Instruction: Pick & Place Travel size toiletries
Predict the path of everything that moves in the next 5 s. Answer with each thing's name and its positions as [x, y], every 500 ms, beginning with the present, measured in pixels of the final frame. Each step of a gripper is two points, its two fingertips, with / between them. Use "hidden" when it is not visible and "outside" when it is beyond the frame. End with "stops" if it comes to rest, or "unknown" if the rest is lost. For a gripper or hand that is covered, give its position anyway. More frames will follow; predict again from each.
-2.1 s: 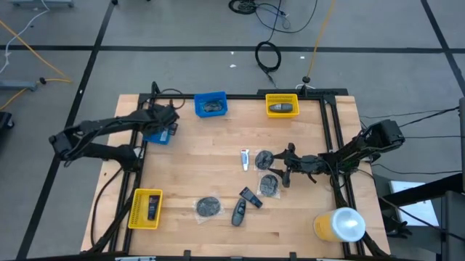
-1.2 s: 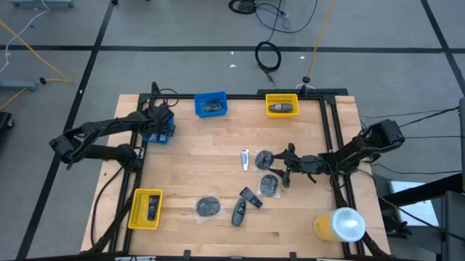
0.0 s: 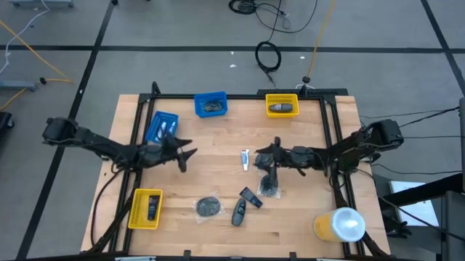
round dark item in clear wrapper: [264, 160] [264, 160] [264, 160] [265, 162] [255, 158] [242, 149] [241, 148] [228, 133] [210, 107] stops
robot's left gripper: [194, 141]/[198, 149] [198, 155]/[201, 163] [207, 157]/[211, 166] [218, 159]/[221, 168] [228, 145]/[231, 153] [238, 141]/[242, 153] [243, 149]/[244, 154] [224, 139]/[225, 141] [203, 103]/[204, 105] [207, 102]/[208, 103] [207, 102]/[209, 106]
robot's right gripper: [253, 164]/[255, 152] [252, 158]/[255, 147] [264, 154]/[266, 145] [264, 155]/[265, 151] [252, 148]/[252, 148] [246, 143]/[246, 143] [246, 146]/[246, 145] [252, 140]/[253, 137] [257, 140]/[259, 136] stops

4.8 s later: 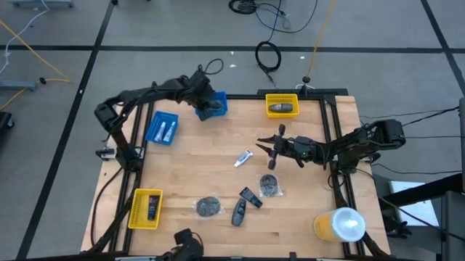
round dark item in clear wrapper: [211, 106] [213, 107] [214, 105] [212, 103] [211, 102] [211, 102] [212, 104] [217, 107] [220, 111] stops
blue plastic basket: [211, 104] [212, 105] [213, 105] [214, 106] [214, 106] [214, 106] [215, 106] [220, 109] stops
robot's left gripper: [207, 104]/[208, 107] [207, 100]/[208, 103] [212, 104]/[212, 104] [207, 102]/[208, 102] [203, 102]/[205, 103] [199, 97]/[204, 101] [207, 102]/[208, 103] [210, 98]/[210, 98] [218, 109]/[218, 109] [214, 101]/[214, 101] [209, 107]/[209, 108]

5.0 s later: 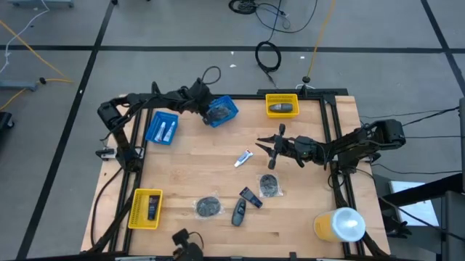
white and blue toothpaste tube: [243, 159] [243, 159] [243, 159] [243, 159] [243, 159] [243, 159] [242, 157] [240, 155] [238, 153] [238, 154] [232, 155]
robot's left gripper: [209, 107]/[209, 108] [205, 92]/[205, 93] [223, 124]/[223, 125] [230, 161]/[230, 162] [226, 179]/[226, 182] [222, 166]/[224, 172] [222, 163]/[225, 169] [225, 148]/[230, 161] [230, 147]/[233, 157] [239, 153]/[240, 159] [229, 154]/[229, 156]
robot's right gripper: [256, 142]/[257, 139] [256, 142]/[257, 139] [256, 143]/[257, 140] [257, 156]/[257, 152] [255, 161]/[254, 153] [245, 163]/[244, 152] [245, 160]/[244, 152] [244, 153]/[244, 152] stops

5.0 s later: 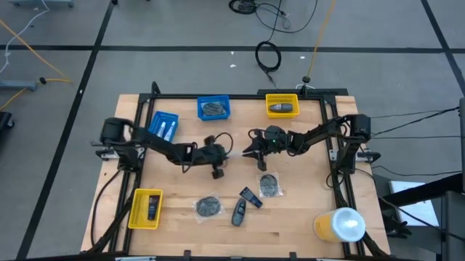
white and blue toothpaste tube: [232, 155] hidden hidden hidden hidden hidden [166, 129] stops
dark gray bottle: [239, 212] [239, 212] [239, 212] [239, 212] [239, 212] [239, 212] [239, 212] [239, 212] [238, 212] [237, 210] [238, 186]
robot's left gripper: [229, 154]/[229, 156] [177, 128]/[179, 130] [159, 125]/[162, 126] [161, 126]/[164, 128] [159, 121]/[171, 127] [189, 119]/[199, 130] [207, 138]/[213, 151] [211, 145]/[217, 157] stops
robot's right gripper: [243, 154]/[242, 152] [242, 155]/[242, 150] [242, 156]/[242, 150] [242, 156]/[242, 151] [245, 162]/[244, 155] [252, 187]/[245, 174] [251, 211]/[240, 200] [246, 221]/[232, 210] [243, 218]/[232, 208] [239, 214]/[232, 206] [235, 193]/[232, 183]

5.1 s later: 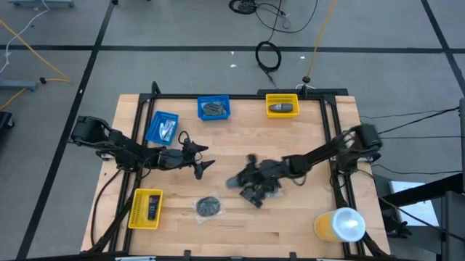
dark gray bottle: [238, 181] [259, 144] [279, 108] hidden hidden [278, 112] stops
robot's left gripper: [210, 148]/[216, 161] [221, 150]/[226, 163] [239, 162]/[245, 173] [235, 158]/[243, 168] [236, 159]/[243, 169] [236, 160]/[243, 170] [236, 160]/[243, 170] [236, 160]/[243, 170] [241, 170]/[244, 184] [247, 174]/[250, 189] [257, 174]/[260, 190]
robot's right gripper: [240, 184]/[238, 174] [274, 132]/[280, 125] [281, 111]/[286, 103] [280, 113]/[283, 105] [280, 115]/[282, 106] [280, 115]/[284, 102] [279, 112]/[282, 106] [257, 125]/[258, 124] [258, 165]/[258, 162] [269, 176]/[270, 166] [273, 182]/[273, 173]

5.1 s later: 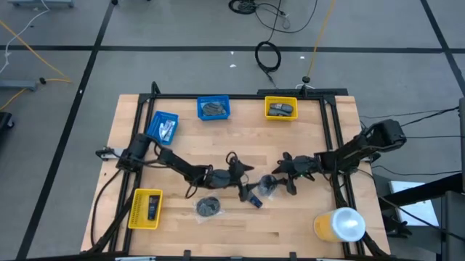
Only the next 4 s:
round dark item in clear wrapper: [267, 186] [267, 180] [266, 177] [264, 181] [262, 186] [262, 185] [255, 181] [224, 152] [214, 115]
robot's left gripper: [256, 169]/[261, 183] [251, 171]/[258, 184] [254, 169]/[260, 182] [260, 179]/[262, 193] [259, 179]/[261, 187] [260, 184]/[260, 185] [257, 182]/[258, 183] [226, 148]/[228, 149] [208, 106]/[210, 106]
robot's right gripper: [274, 184]/[273, 176] [273, 180]/[273, 179] [270, 171]/[270, 171] [270, 173]/[270, 173] [267, 179]/[267, 179] [267, 179]/[267, 179] [267, 183]/[267, 177] [273, 183]/[272, 176] [273, 183]/[272, 177]

